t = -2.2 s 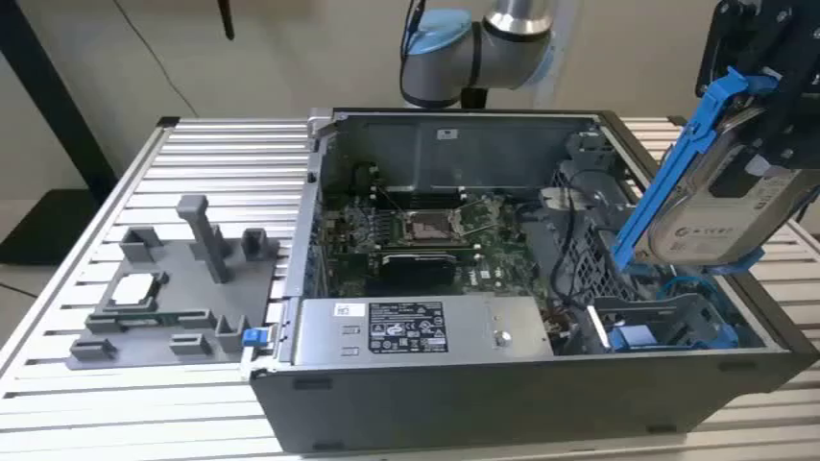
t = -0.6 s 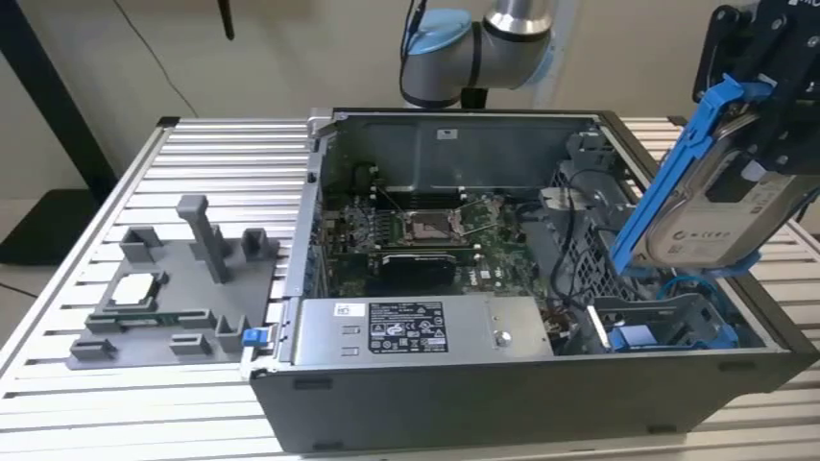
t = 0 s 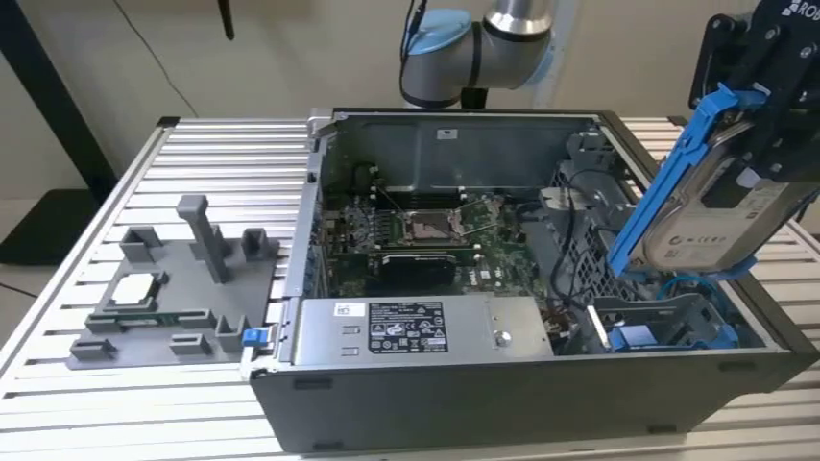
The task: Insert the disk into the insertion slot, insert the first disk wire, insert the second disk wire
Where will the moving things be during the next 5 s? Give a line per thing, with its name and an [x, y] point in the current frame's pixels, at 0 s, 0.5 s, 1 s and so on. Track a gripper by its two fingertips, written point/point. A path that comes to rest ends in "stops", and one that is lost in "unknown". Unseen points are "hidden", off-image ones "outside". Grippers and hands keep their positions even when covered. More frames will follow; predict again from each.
hard disk in blue caddy: [729, 191] [725, 197] [720, 204] [715, 211] [709, 217] [704, 223] [703, 224] [703, 224] [703, 226] [702, 231] [699, 238]
gripper: [717, 194]/[717, 194] [713, 201]/[713, 201] [709, 207]/[709, 207] [705, 213]/[705, 213] [700, 219]/[700, 219] [697, 224]/[697, 224] [696, 225]/[696, 225] [696, 225]/[696, 225] [697, 226]/[697, 226] [695, 233]/[695, 233] [692, 238]/[692, 238]

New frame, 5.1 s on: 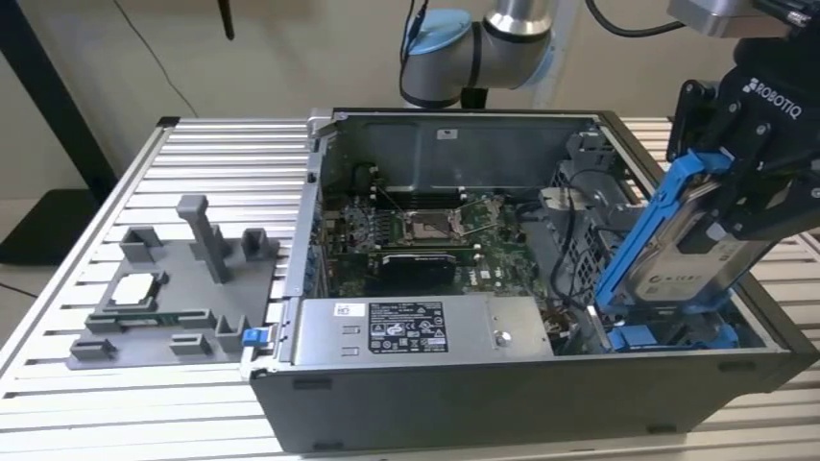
hard disk in blue caddy: [698, 239] [698, 245] [699, 253] [699, 257] [698, 260] [697, 261] [696, 263] [694, 266] [689, 270] [675, 289] [659, 313]
gripper: [692, 239]/[692, 239] [692, 246]/[692, 246] [693, 252]/[693, 252] [694, 256]/[694, 256] [692, 257]/[692, 257] [691, 257]/[691, 257] [691, 258]/[691, 258] [688, 261]/[688, 261] [684, 262]/[684, 262] [678, 266]/[678, 266] [672, 273]/[672, 273]

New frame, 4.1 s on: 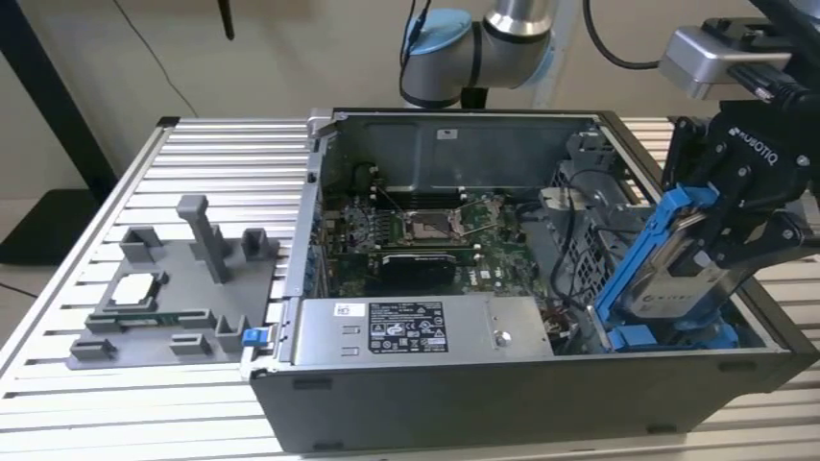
hard disk in blue caddy: [688, 270] [672, 294] [656, 317] [640, 341] stops
gripper: [682, 262]/[682, 262] [677, 267]/[677, 267] [668, 265]/[678, 280] [655, 227]/[708, 309] [662, 215]/[717, 297] [660, 209]/[714, 289] [654, 201]/[706, 277] [653, 201]/[705, 275] [648, 199]/[699, 270] stops

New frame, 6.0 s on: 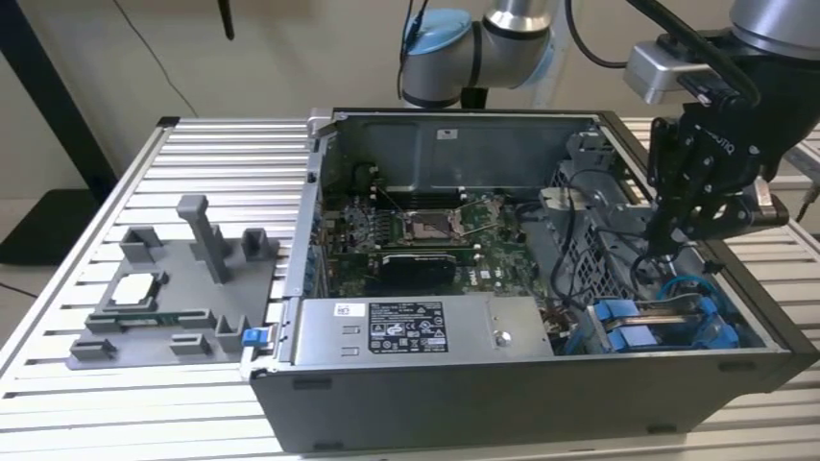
gripper: [649, 203]/[700, 274] [651, 203]/[702, 274] [667, 246]/[667, 246] [667, 246]/[667, 246] [667, 246]/[667, 246] [668, 247]/[668, 247] [672, 253]/[672, 253] [676, 259]/[676, 259] [678, 265]/[678, 265] stops

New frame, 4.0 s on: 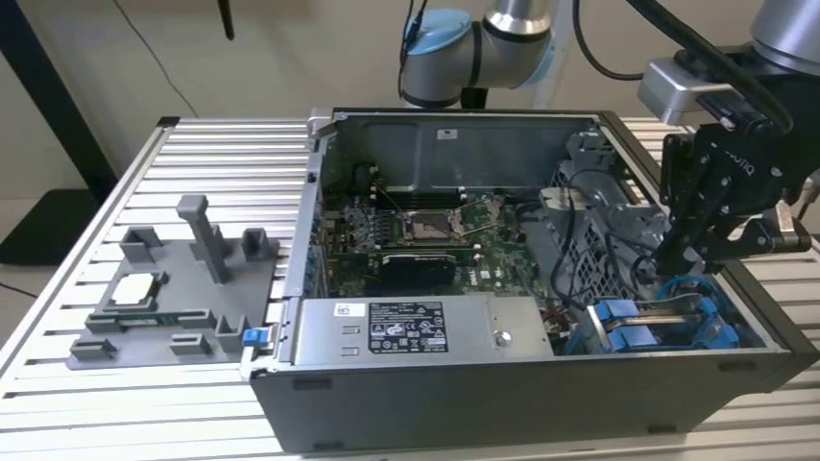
gripper: [678, 265]/[678, 265] [680, 267]/[680, 267] [679, 270]/[679, 270] [681, 279]/[681, 279] [684, 285]/[684, 285] [686, 290]/[686, 290] [686, 294]/[686, 294] [686, 297]/[686, 297] stops

